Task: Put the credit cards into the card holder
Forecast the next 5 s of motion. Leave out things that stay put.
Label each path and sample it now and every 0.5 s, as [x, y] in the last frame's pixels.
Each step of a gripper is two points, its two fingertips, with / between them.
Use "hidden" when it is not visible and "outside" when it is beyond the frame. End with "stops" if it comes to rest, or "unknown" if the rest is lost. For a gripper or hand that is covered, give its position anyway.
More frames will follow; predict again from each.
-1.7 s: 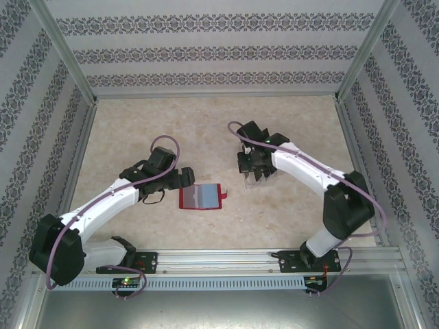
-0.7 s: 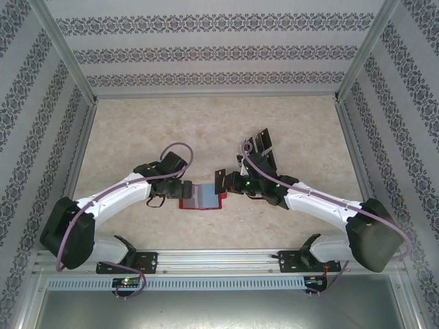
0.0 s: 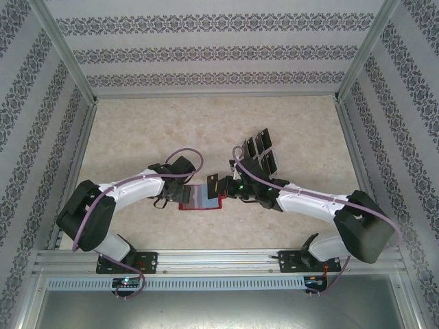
black credit card: [213, 186] [209, 190] [206, 194] [204, 196] [203, 197] [209, 195] [212, 192] [212, 190] [212, 190] [212, 191] [209, 192]
robot's left gripper: [157, 193]/[181, 197] [157, 194]/[181, 197] [157, 195]/[181, 198] [157, 194]/[180, 198] [153, 192]/[177, 196] [155, 193]/[179, 197] [163, 186]/[187, 190] [169, 187]/[193, 193] stops
robot's right gripper: [216, 187]/[217, 187] [212, 196]/[212, 196] [209, 194]/[209, 194] [206, 196]/[207, 197] [206, 198]/[206, 198] [214, 196]/[214, 196] [216, 193]/[217, 193] [215, 190]/[216, 190] [216, 191]/[216, 192] [215, 191]/[215, 191] [213, 193]/[213, 194]

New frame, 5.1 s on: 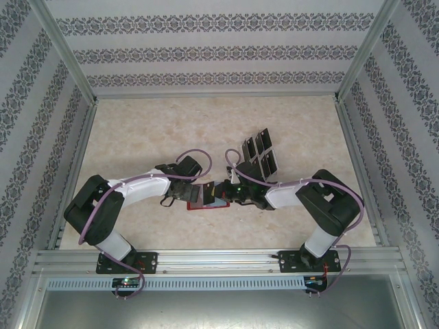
black credit card: [209, 193] [210, 194] [212, 192] [230, 163] [245, 160] [255, 172] [253, 173] [252, 174] hidden hidden hidden
robot's right gripper: [212, 193]/[213, 194] [210, 194]/[211, 194] [212, 197]/[212, 197] [224, 178]/[224, 178] [253, 160]/[254, 160] [258, 170]/[258, 170] [256, 170]/[256, 170] [251, 169]/[252, 169] [250, 174]/[251, 174] [243, 176]/[255, 173] [217, 189]/[229, 185]

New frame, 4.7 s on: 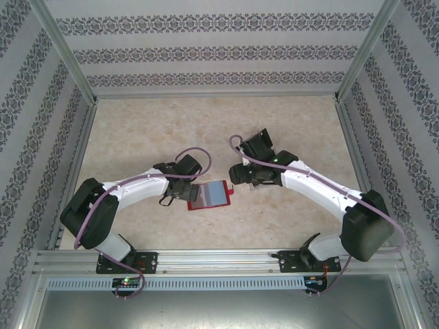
robot's left gripper: [167, 188]/[190, 194] [164, 189]/[187, 195] [163, 191]/[187, 197] [164, 192]/[187, 197] [164, 190]/[187, 196] [157, 189]/[181, 192] [151, 188]/[175, 190] [152, 189]/[176, 191] [151, 189]/[176, 191] [148, 187]/[173, 187] [149, 188]/[174, 188]
robot's right gripper: [234, 176]/[247, 173] [214, 196]/[227, 193] [212, 198]/[224, 197] [209, 200]/[220, 198] [209, 199]/[220, 197] [201, 197]/[213, 194] [199, 196]/[212, 194] [197, 192]/[209, 190] [195, 193]/[206, 192] [200, 191]/[204, 192] [195, 194]/[205, 196]

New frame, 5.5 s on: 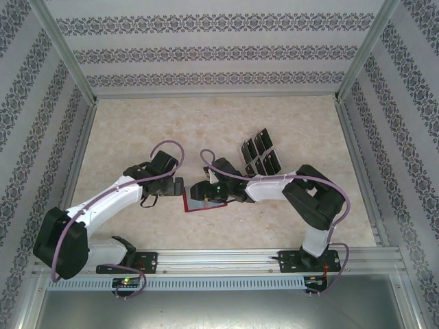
black credit card: [252, 171] hidden hidden [252, 173] [252, 173] [251, 173] [250, 173] [245, 164] [230, 172] [214, 186] [210, 188]
robot's left gripper: [152, 187]/[177, 187] [164, 190]/[188, 191] [166, 195]/[189, 197] [165, 194]/[189, 197] [165, 194]/[189, 196] [165, 194]/[189, 196] [165, 194]/[189, 196] [166, 192]/[189, 194] [164, 190]/[187, 193] [163, 194]/[186, 197] [161, 195]/[185, 199]
robot's right gripper: [191, 195]/[202, 197] [217, 172]/[227, 174] [246, 176]/[256, 175] [251, 174]/[259, 173] [252, 175]/[257, 173] [253, 175]/[256, 174] [252, 174]/[252, 174] [248, 163]/[248, 163] [231, 176]/[231, 176] [216, 187]/[217, 187] [213, 189]/[213, 189]

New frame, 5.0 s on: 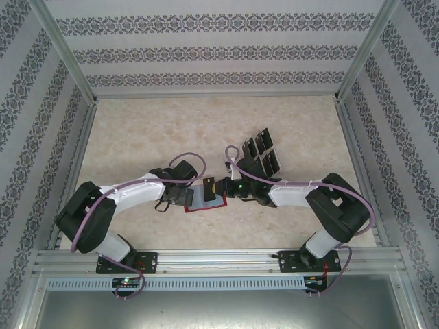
black credit card: [210, 188] [210, 190] [210, 192] [210, 193] [208, 195] [208, 196] [207, 196] [205, 197] [202, 197] stops
robot's left gripper: [162, 195]/[185, 199] [161, 195]/[185, 199] [161, 195]/[184, 199] [161, 195]/[184, 199] [161, 195]/[184, 199] [161, 195]/[184, 199] [161, 195]/[184, 199] [161, 195]/[184, 199] [161, 195]/[184, 199] [161, 195]/[185, 199] [169, 184]/[194, 188]
robot's right gripper: [213, 189]/[213, 189] [212, 192]/[212, 192] [213, 195]/[213, 195] [212, 194]/[213, 194] [211, 196]/[211, 196] [211, 196]/[211, 197] [211, 198]/[212, 198] [209, 197]/[209, 197] [205, 197]/[206, 198] [203, 196]/[210, 199] [215, 196]/[216, 196]

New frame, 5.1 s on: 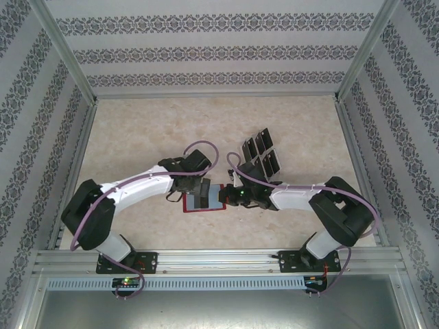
robot's left gripper: [178, 184]/[202, 188] [186, 189]/[209, 193] [185, 190]/[208, 195] [179, 192]/[202, 197] [177, 193]/[200, 198] [174, 191]/[198, 195] [161, 199]/[185, 202] stops

